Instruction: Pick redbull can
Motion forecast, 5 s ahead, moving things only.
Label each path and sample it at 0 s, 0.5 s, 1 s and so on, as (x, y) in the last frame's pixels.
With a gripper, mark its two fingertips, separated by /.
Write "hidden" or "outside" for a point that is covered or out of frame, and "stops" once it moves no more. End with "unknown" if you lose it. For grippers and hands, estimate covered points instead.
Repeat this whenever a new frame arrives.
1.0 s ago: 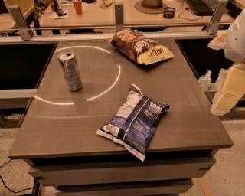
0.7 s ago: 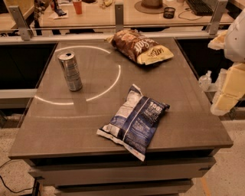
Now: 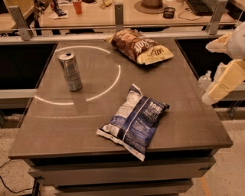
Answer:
robot gripper: (205, 100)/(207, 47) (190, 93)/(196, 42) (173, 93)/(181, 44) (156, 93)/(164, 47) (146, 92)/(154, 47) (138, 93)/(147, 49) (123, 93)/(135, 51) (109, 93)/(123, 53) (93, 94)/(111, 56) (86, 93)/(106, 56) (80, 92)/(101, 55)

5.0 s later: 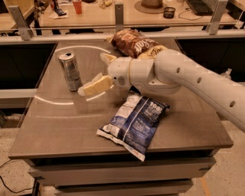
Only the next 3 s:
robot gripper: (80, 92)/(101, 55) (73, 89)/(96, 52) (66, 88)/(87, 51) (62, 88)/(80, 53) (59, 87)/(76, 58) (60, 81)/(74, 60) (61, 74)/(72, 61)

